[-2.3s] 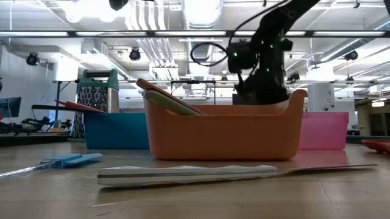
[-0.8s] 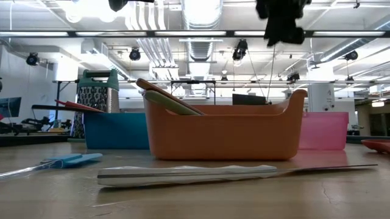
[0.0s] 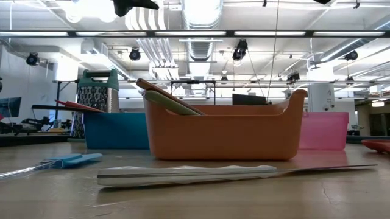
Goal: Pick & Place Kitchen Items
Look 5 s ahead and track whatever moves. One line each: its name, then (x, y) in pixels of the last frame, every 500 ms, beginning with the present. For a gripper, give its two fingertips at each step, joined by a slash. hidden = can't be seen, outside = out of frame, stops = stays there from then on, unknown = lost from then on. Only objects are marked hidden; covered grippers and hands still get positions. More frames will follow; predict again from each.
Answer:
robot's left gripper: (156, 6)/outside (157, 6)/outside (156, 6)/outside (154, 9)/outside (154, 10)/outside (155, 10)/outside (155, 16)/(159, 7) (153, 30)/(158, 20) (153, 29)/(158, 20) (153, 29)/(159, 19) (158, 24)/(163, 14)
robot's right gripper: outside outside (267, 7)/(268, 11) (293, 28)/(294, 32) (290, 56)/(291, 58) (288, 91)/(289, 91) (277, 114)/(278, 114) (272, 128)/(275, 129) (273, 144)/(276, 144) (276, 140)/(277, 140) (268, 93)/(270, 93)

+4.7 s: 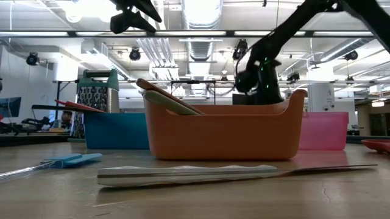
black serving spoon: hidden hidden (250, 2) (241, 3) (227, 4) (215, 4) (215, 4) (207, 3) hidden hidden (135, 42)
robot's left gripper: (154, 28)/(159, 19) (161, 19)/(166, 9) (195, 1)/outside (198, 3)/outside outside outside outside outside outside outside (101, 16)/(102, 14)
robot's right gripper: (276, 130)/(277, 130) (260, 57)/(261, 58) outside outside outside outside outside outside outside (263, 1)/(271, 11) (256, 10)/(264, 20)

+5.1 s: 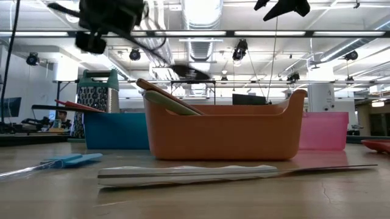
black serving spoon: (135, 42) (117, 69) (120, 74) (123, 79) (113, 89) (97, 107) stops
robot's left gripper: (95, 26)/(95, 24) (101, 56)/(102, 54) (114, 71)/(116, 69) (114, 62)/(123, 49) (108, 90)/(118, 75) (95, 111)/(104, 102) (113, 69)/(121, 60) (107, 2)/outside outside (137, 11)/outside outside
robot's right gripper: (255, 11)/(263, 21) (253, 14)/(261, 23) (254, 16)/(262, 25) (256, 18)/(264, 26) (256, 18)/(264, 26) (256, 18)/(264, 27) (256, 18)/(264, 27) (256, 19)/(264, 27) (264, 21)/(270, 30) (288, 9)/(288, 20) (295, 15)/(295, 23)

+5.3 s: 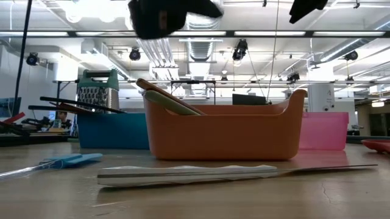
white-handled knife: (225, 173) (225, 173) (225, 173) (225, 173) (225, 173) (227, 173) (230, 172) (230, 172) (231, 172) (241, 176) (252, 97)
orange plastic bin: (225, 130) (232, 129) (238, 129) stops
robot's left gripper: (209, 8)/outside (178, 119)/(181, 107) (199, 57)/(203, 35) outside (160, 71)/(156, 65) (145, 145)/(128, 143) (163, 128)/(148, 122) (157, 138)/(147, 140) (150, 151)/(140, 158) (137, 159)/(133, 161) (161, 93)/(158, 90)
robot's right gripper: (291, 16)/(291, 23) (287, 16)/(288, 22) (284, 16)/(285, 22) (282, 16)/(283, 22) (277, 12)/(279, 19) stops

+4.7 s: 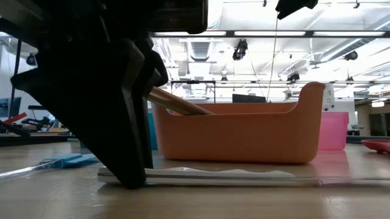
white-handled knife: (247, 178) (256, 43) (206, 43) (201, 71) (182, 91) (184, 100) (186, 106) (186, 106) (186, 106) (185, 106) (179, 109)
orange plastic bin: (238, 130) (238, 130) (238, 130) (238, 130) (238, 130) (235, 130) (234, 130) (234, 130) (234, 130) (231, 130) (218, 130)
robot's left gripper: (139, 153)/(135, 155) (149, 37)/(146, 31) (139, 29)/(139, 25) (153, 48)/(153, 45) (140, 78)/(140, 76) (141, 78)/(136, 57) (133, 45)/(132, 28) (133, 17)/(136, 7) outside outside outside
robot's right gripper: (277, 12)/(279, 19) (277, 12)/(278, 19) (274, 9)/(276, 16) (274, 9)/(276, 16) (273, 9)/(275, 16) (273, 9)/(275, 16) (288, 1)/(286, 12) outside outside (317, 87)/(317, 87) (279, 113)/(279, 113)

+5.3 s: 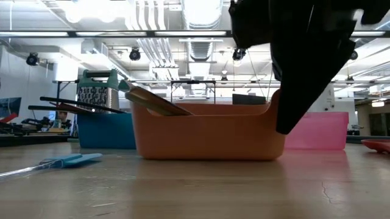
black serving spoon: (99, 108) (99, 108) (99, 108) (99, 108) (99, 108) (97, 108) (94, 108) stops
robot's left gripper: outside (111, 3)/outside (97, 44)/(102, 43) (115, 88)/(119, 86) (125, 101)/(124, 98) (122, 111)/(116, 113) (135, 112)/(131, 111) (142, 80)/(142, 78) (136, 48)/(144, 42) (132, 36)/(139, 28) (131, 37)/(138, 29)
robot's right gripper: (281, 126)/(281, 126) (276, 83)/(276, 83) (287, 23)/(287, 23) outside outside outside outside (335, 23)/(335, 23) (335, 80)/(335, 80) (324, 116)/(324, 116) (310, 130)/(310, 130)

